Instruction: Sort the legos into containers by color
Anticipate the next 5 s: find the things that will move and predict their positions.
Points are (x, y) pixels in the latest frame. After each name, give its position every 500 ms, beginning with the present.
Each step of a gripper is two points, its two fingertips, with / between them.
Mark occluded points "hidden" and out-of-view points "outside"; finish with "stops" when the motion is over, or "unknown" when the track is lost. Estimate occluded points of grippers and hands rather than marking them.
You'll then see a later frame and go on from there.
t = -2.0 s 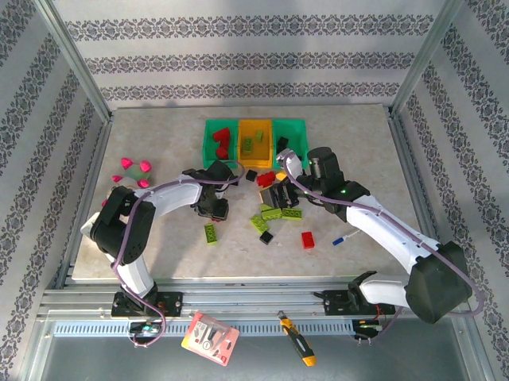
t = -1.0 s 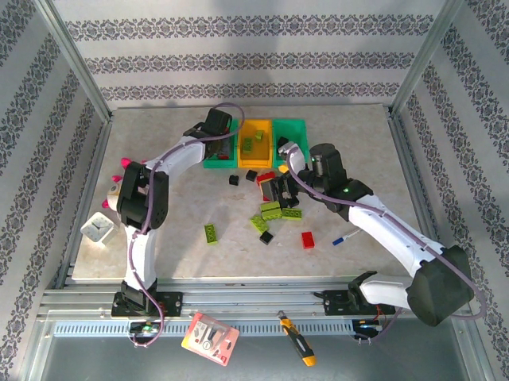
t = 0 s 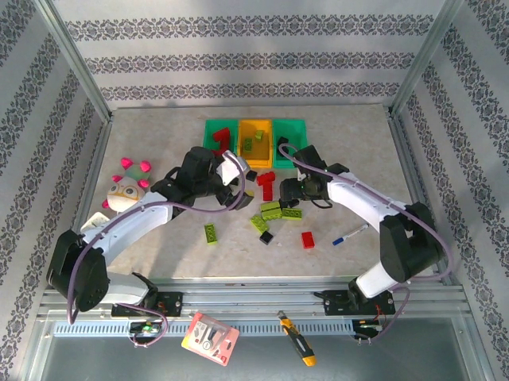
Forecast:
small black lego brick: (291, 202) (291, 202) (291, 202) hidden hidden hidden (297, 158) (297, 158) hidden (297, 158) (297, 158)
lime green lego brick: (211, 233) (211, 233) (211, 233) (211, 233) (211, 233) (211, 233) (211, 233) (211, 233) (234, 184) (251, 153) (261, 144)
robot's left gripper: (236, 168)/(251, 192) (240, 173)/(253, 199) (241, 173)/(254, 199) (239, 179)/(253, 204) (216, 188)/(239, 201) (199, 215)/(227, 215) (202, 228)/(223, 226) (208, 231)/(217, 230) (226, 185)/(235, 186) (247, 138)/(256, 140) (245, 129)/(266, 135)
robot's right gripper: (287, 193)/(309, 192) (289, 202)/(310, 202) (289, 204)/(303, 203) (292, 197)/(299, 197) (282, 148)/(289, 148) (280, 143)/(297, 141) (283, 142)/(304, 140) (283, 143)/(305, 142) (290, 156)/(311, 155) (300, 180)/(321, 182) (295, 219)/(317, 221)

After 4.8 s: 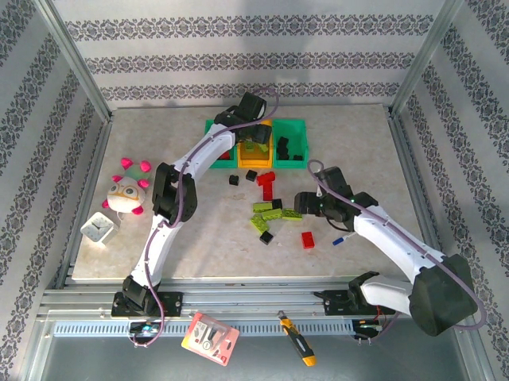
red lego brick: (308, 240) (308, 240) (308, 239) hidden hidden (224, 145) (226, 147) hidden hidden hidden hidden
robot's left gripper: (248, 130)/(263, 134) (241, 125)/(266, 133) (230, 131)/(256, 140) (204, 173)/(231, 181) (198, 202)/(223, 212) (199, 199)/(225, 208) (207, 194)/(233, 200) (219, 177)/(242, 180) (227, 175)/(238, 177) (228, 173)/(235, 175) (259, 134)/(266, 136)
robot's right gripper: (299, 203)/(321, 205) (296, 235)/(315, 236) (304, 237)/(310, 238) (274, 191)/(280, 191) (232, 141)/(238, 140) (221, 134)/(229, 132) (224, 134)/(243, 130) (257, 147)/(277, 145) (265, 154)/(285, 152) (276, 153)/(296, 151) (294, 163)/(315, 163)

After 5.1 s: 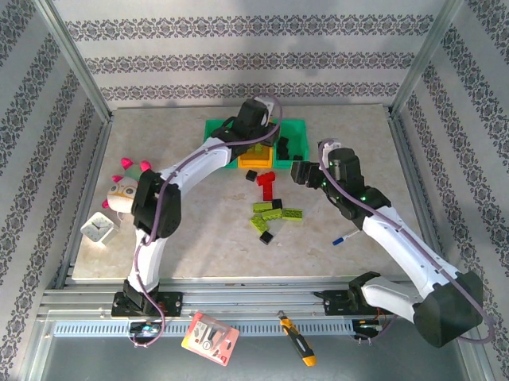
red lego brick: (267, 191) (267, 191) (267, 191) (267, 192) (267, 192) (256, 179) (237, 157) (219, 135) (216, 140) stops
robot's left gripper: (267, 128)/(274, 130) (282, 129)/(290, 132) (270, 124)/(292, 133) (214, 151)/(242, 159) (196, 172)/(224, 180) (194, 175)/(222, 182) (192, 184)/(219, 193) (193, 187)/(220, 196) (197, 189)/(223, 200) (212, 191)/(233, 208) (216, 192)/(236, 209)
robot's right gripper: (295, 165)/(316, 165) (298, 171)/(319, 172) (289, 186)/(311, 186) (265, 189)/(286, 188) (257, 189)/(272, 188) (261, 188)/(268, 187) (233, 149)/(239, 148) (214, 130)/(221, 129) (210, 130)/(229, 124) (250, 165)/(274, 158) (254, 182)/(277, 175)

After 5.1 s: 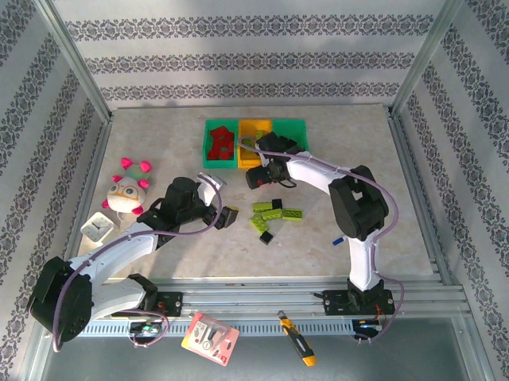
red lego brick: (266, 179) hidden hidden hidden (219, 137) hidden hidden (226, 140) stops
robot's left gripper: (216, 192)/(236, 209) (216, 192)/(236, 209) (216, 191)/(236, 209) (214, 192)/(234, 209) (212, 191)/(233, 206) (212, 185)/(237, 192) (232, 173)/(254, 178) (239, 173)/(257, 177) (244, 176)/(254, 179) (245, 178)/(252, 179) (254, 178)/(260, 179)
robot's right gripper: (254, 181)/(277, 174) (259, 181)/(274, 176) (252, 174)/(267, 169) (221, 148)/(235, 143) (206, 133)/(223, 129) (230, 143)/(253, 137) (272, 176)/(297, 172) (274, 179)/(299, 176) (274, 181)/(299, 178) (273, 181)/(298, 178) (283, 174)/(310, 171)

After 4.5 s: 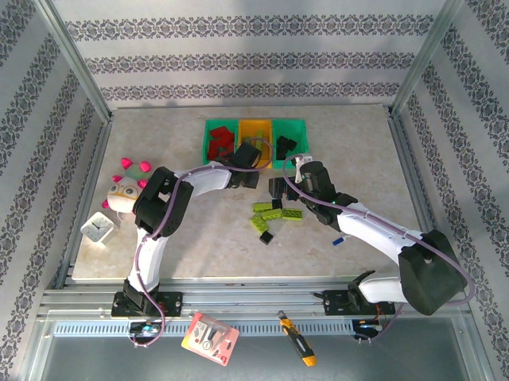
robot's left gripper: (245, 178)/(252, 179) (253, 178)/(260, 180) (280, 146)/(286, 149) (287, 131)/(297, 135) (272, 135)/(295, 145) (257, 178)/(272, 201) (248, 189)/(261, 214) (248, 190)/(261, 215) (248, 190)/(261, 215) (247, 192)/(259, 217) (234, 197)/(251, 219)
robot's right gripper: (273, 181)/(298, 178) (283, 174)/(309, 171) (305, 179)/(331, 180) (306, 183)/(333, 184) (306, 188)/(332, 189) (296, 202)/(321, 203) (279, 212)/(304, 211) (288, 210)/(313, 213) (281, 211)/(307, 212) (287, 212)/(301, 213) (258, 164)/(273, 163)

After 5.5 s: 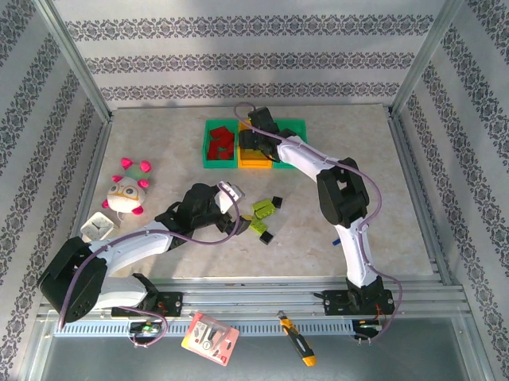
small black lego brick: (266, 237) (266, 237) hidden hidden hidden hidden hidden hidden hidden (295, 139) (295, 139)
robot's left gripper: (232, 195)/(249, 217) (229, 197)/(247, 219) (224, 203)/(241, 225) (224, 204)/(241, 226) (224, 204)/(241, 227) (228, 204)/(246, 224) (236, 203)/(258, 220) (243, 213)/(264, 230) (250, 220)/(268, 235) (249, 221)/(262, 232) (237, 170)/(253, 175)
robot's right gripper: (245, 138)/(261, 138) (251, 158)/(274, 153) (257, 229)/(276, 215) (262, 243)/(275, 233) (271, 234)/(278, 231) (290, 170)/(296, 170) (284, 134)/(298, 137) (289, 133)/(309, 135) (292, 142)/(312, 144) (293, 145)/(313, 147) (287, 165)/(307, 164)

